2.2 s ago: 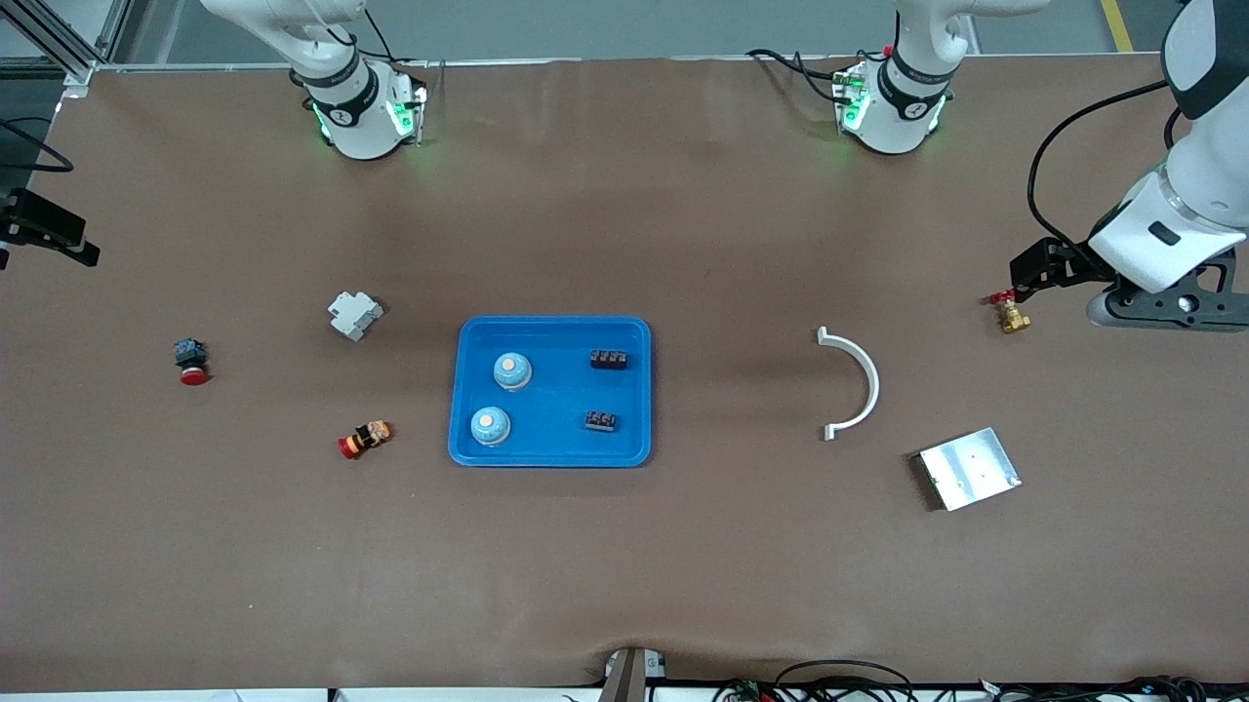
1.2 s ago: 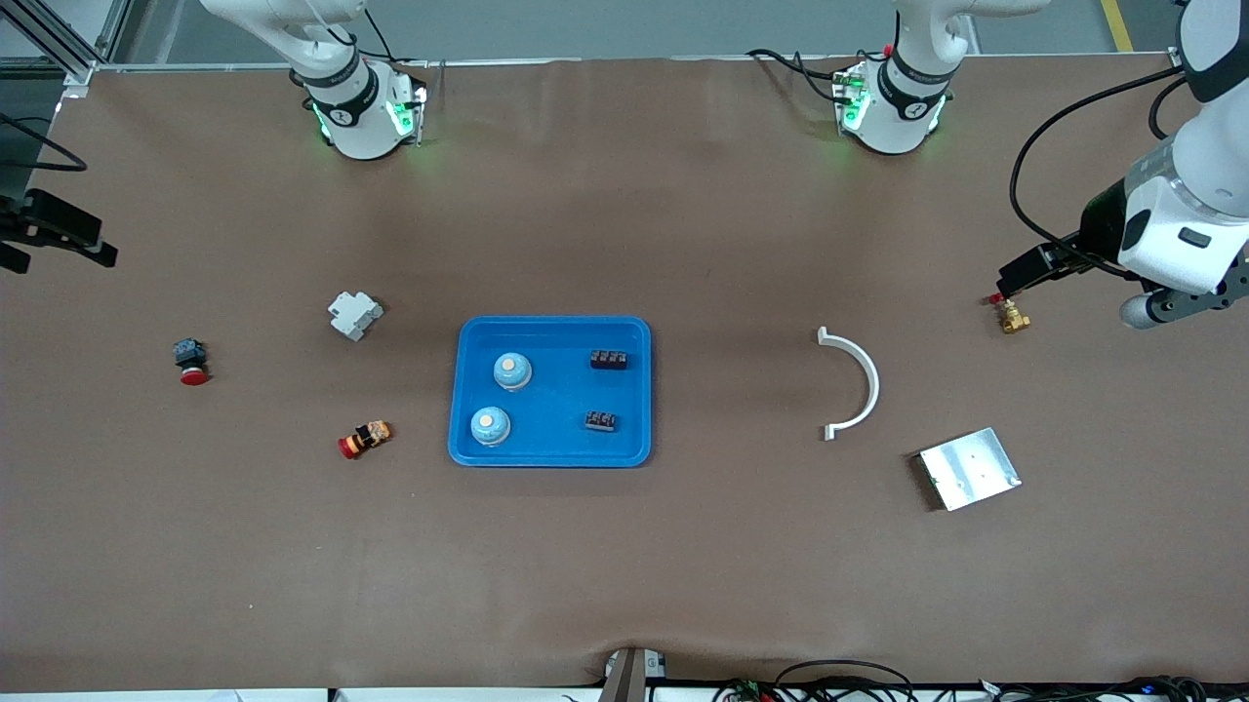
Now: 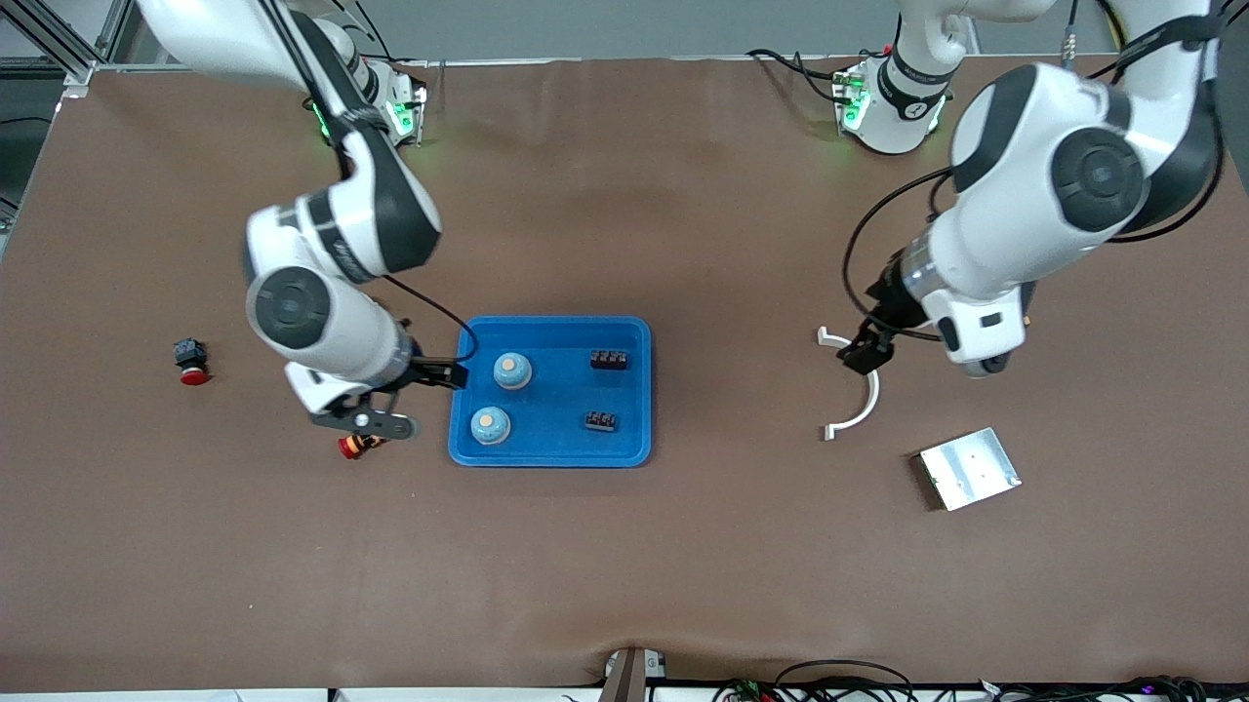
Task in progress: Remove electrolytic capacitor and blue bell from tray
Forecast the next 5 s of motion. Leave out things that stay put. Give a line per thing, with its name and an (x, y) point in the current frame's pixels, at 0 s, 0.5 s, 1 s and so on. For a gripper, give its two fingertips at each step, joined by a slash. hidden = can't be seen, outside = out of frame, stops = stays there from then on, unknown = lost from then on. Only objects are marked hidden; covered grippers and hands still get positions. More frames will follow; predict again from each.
blue bell: (511, 371) (511, 371) (511, 371) (511, 371) (511, 371) (511, 371) (511, 371) (511, 371) (500, 373) (421, 375) (288, 366)
robot's left gripper: (843, 358)/(868, 299) (785, 400)/(796, 337) (749, 423)/(752, 361) (714, 433)/(712, 373) (678, 436)/(670, 380) (649, 429)/(643, 375) (629, 439)/(624, 387) (615, 445)/(612, 395) (598, 440)/(600, 395) stops
robot's right gripper: (397, 373)/(456, 382) (463, 367)/(516, 377) (485, 360)/(535, 372) (487, 365)/(536, 376) (487, 365)/(535, 377) (487, 364)/(535, 376) (488, 365)/(535, 377) (495, 366)/(534, 376) (496, 368)/(529, 376) (425, 369)/(460, 375) (254, 365)/(290, 368)

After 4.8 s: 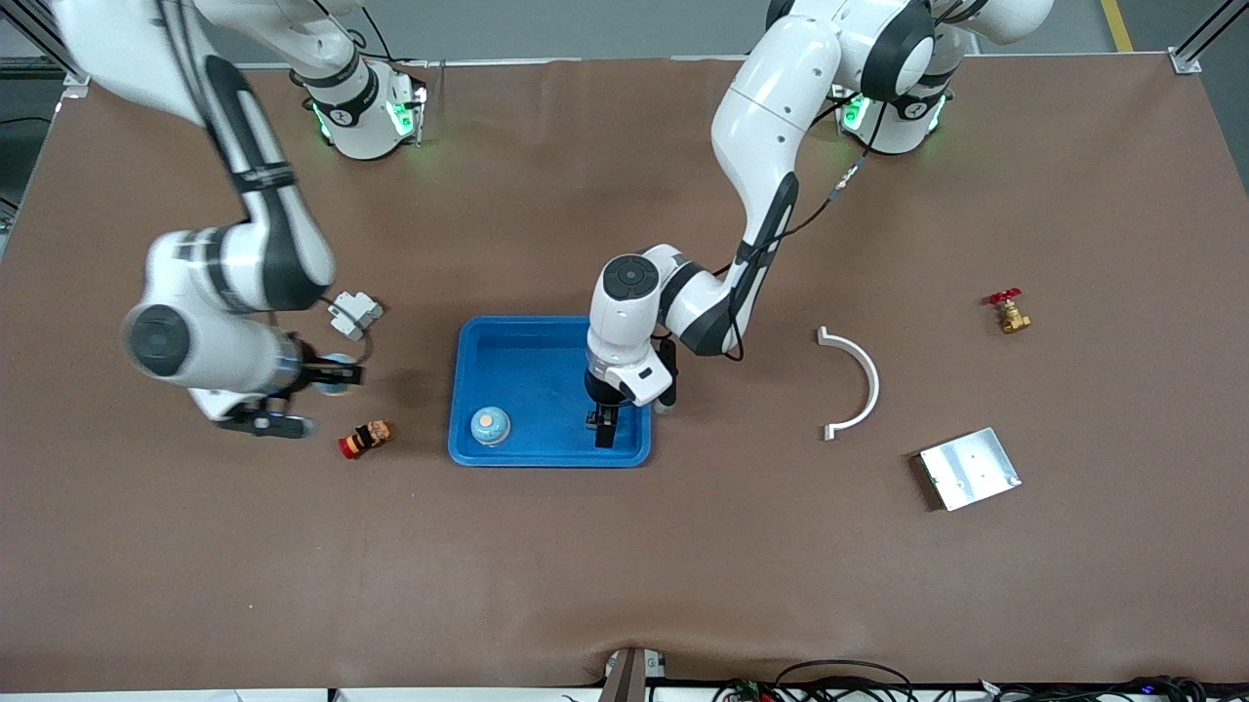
blue bell: (338, 372) (226, 357) (233, 349) (236, 347) (237, 347) (238, 347) (238, 347) hidden hidden (238, 347) (238, 347)
robot's left gripper: (601, 445)/(603, 401) (596, 442)/(599, 402) (592, 437)/(595, 402) (599, 443)/(601, 410) (598, 439)/(600, 416) (599, 436)/(600, 420) (602, 429)/(606, 412) (611, 420)/(621, 404) (637, 397)/(651, 383) (674, 392)/(690, 380) (713, 388)/(733, 381)
robot's right gripper: (323, 372)/(359, 377) (208, 353)/(244, 354) (220, 345)/(255, 344) (215, 344)/(249, 344) (217, 345)/(252, 345) (201, 350)/(251, 349) (191, 367)/(243, 366) (268, 385)/(321, 393) (393, 379)/(439, 404) (454, 400)/(487, 440) (480, 399)/(508, 440)

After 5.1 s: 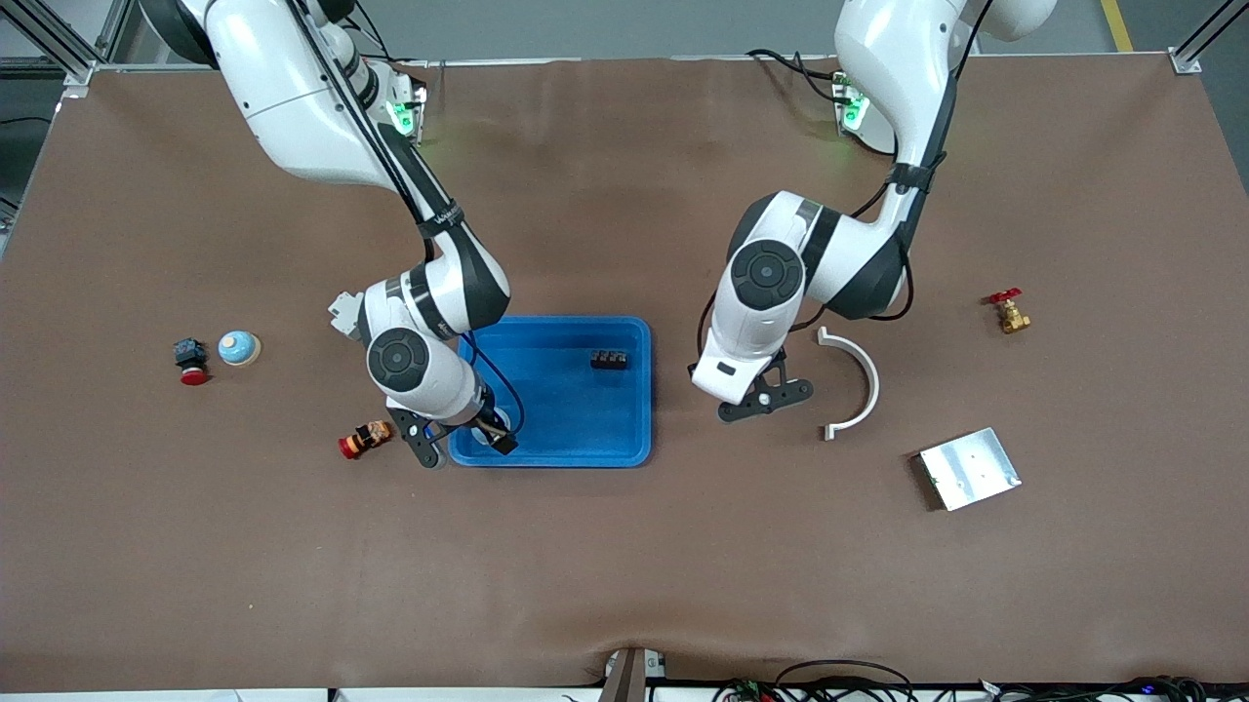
blue bell: (490, 425) (490, 425) (490, 425) (492, 424) (493, 423) (437, 422) (364, 421) (291, 419) (298, 423) stops
robot's left gripper: (719, 386)/(738, 380) (742, 364)/(762, 361) (763, 356)/(783, 356) (788, 367)/(807, 370) (799, 379)/(817, 383) (803, 381)/(821, 385) (802, 381)/(834, 387) (801, 386)/(852, 395) (802, 383)/(856, 389) (799, 381)/(854, 383) (793, 376)/(848, 378)
robot's right gripper: (480, 399)/(509, 439) (478, 398)/(507, 438) (477, 399)/(506, 439) (479, 404)/(504, 438) (486, 410)/(506, 436) (450, 400)/(476, 424) (339, 408)/(371, 423) (273, 411)/(307, 419) (281, 410)/(316, 417) (258, 412)/(309, 423) (140, 371)/(200, 387)

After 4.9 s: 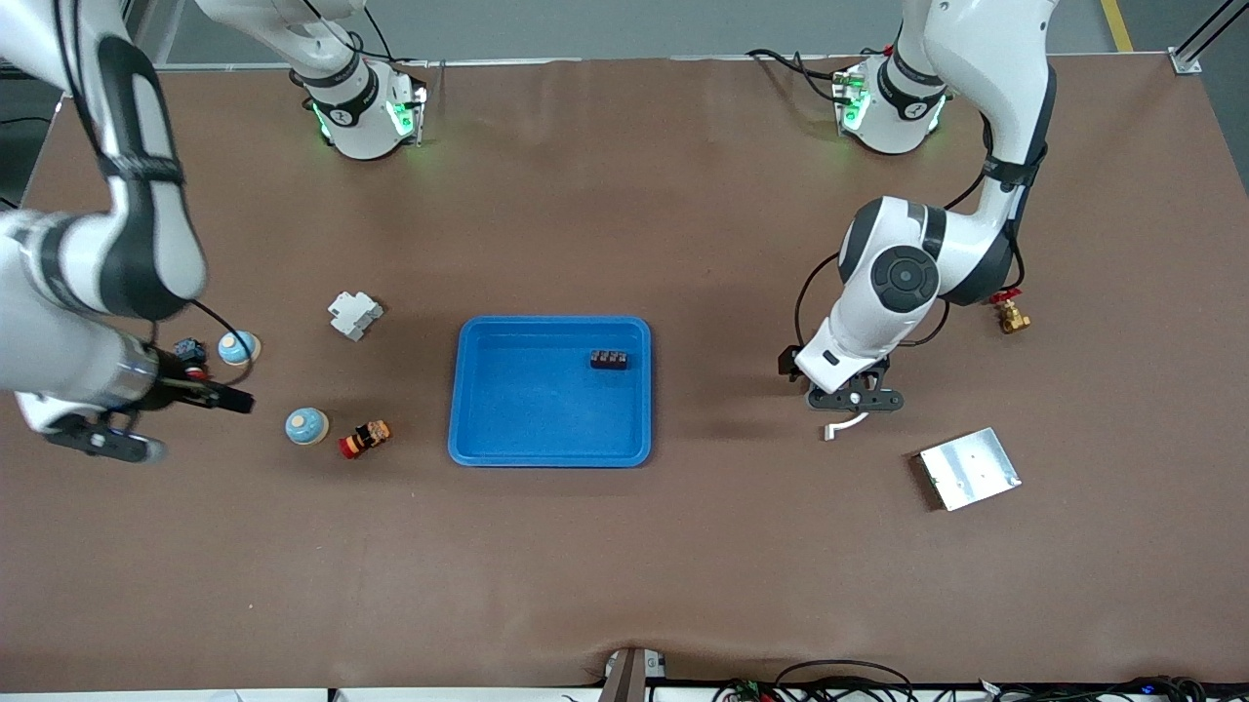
robot's left gripper: (793, 377)/(848, 378) (791, 375)/(845, 376) (785, 368)/(840, 366) (766, 362)/(819, 350) (711, 344)/(752, 313) (656, 377)/(672, 329) (645, 400)/(647, 350) (628, 393)/(629, 345) (608, 387)/(609, 340) stops
robot's right gripper: (188, 392)/(245, 405) (52, 318)/(121, 334) (46, 280)/(122, 290) (43, 276)/(118, 288) (49, 274)/(125, 285) (47, 274)/(123, 285) (58, 275)/(135, 284) (58, 270)/(134, 280) (56, 269)/(131, 280) stops

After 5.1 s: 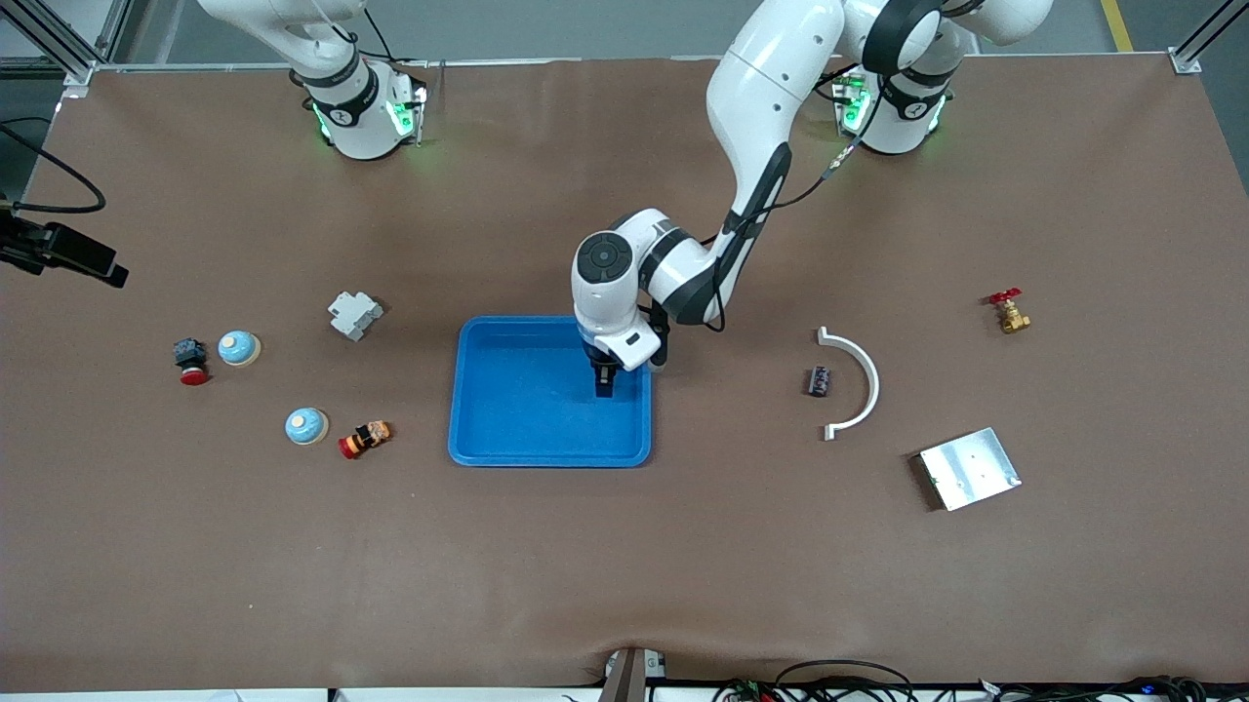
robot's left gripper: (604, 389)/(606, 349) (598, 378)/(599, 362) (606, 378)/(609, 362) (613, 375)/(623, 359) (618, 372)/(628, 357) (660, 365)/(674, 353) (706, 345)/(723, 336) (707, 346)/(724, 337) (729, 339)/(747, 331) (761, 335)/(779, 329) (827, 329)/(846, 327)

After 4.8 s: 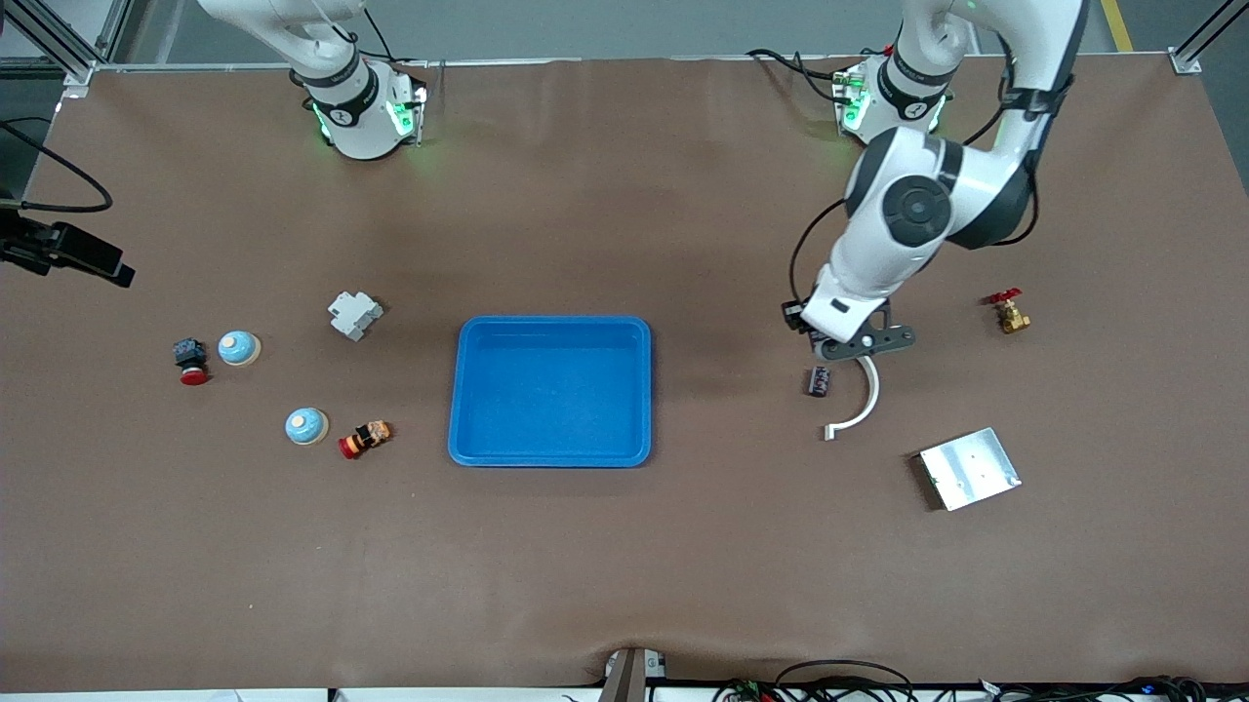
black electrolytic capacitor: hidden (884, 347) (900, 361) (910, 381) (917, 391) stops
robot's left gripper: (799, 329)/(818, 325) (861, 334)/(880, 336) (900, 348)/(919, 352) (895, 371)/(914, 375) (910, 386)/(928, 390) (905, 384)/(924, 388) (892, 383)/(934, 392) (899, 381)/(952, 391) (886, 383)/(939, 388) (890, 369)/(944, 374) (907, 338)/(964, 341)

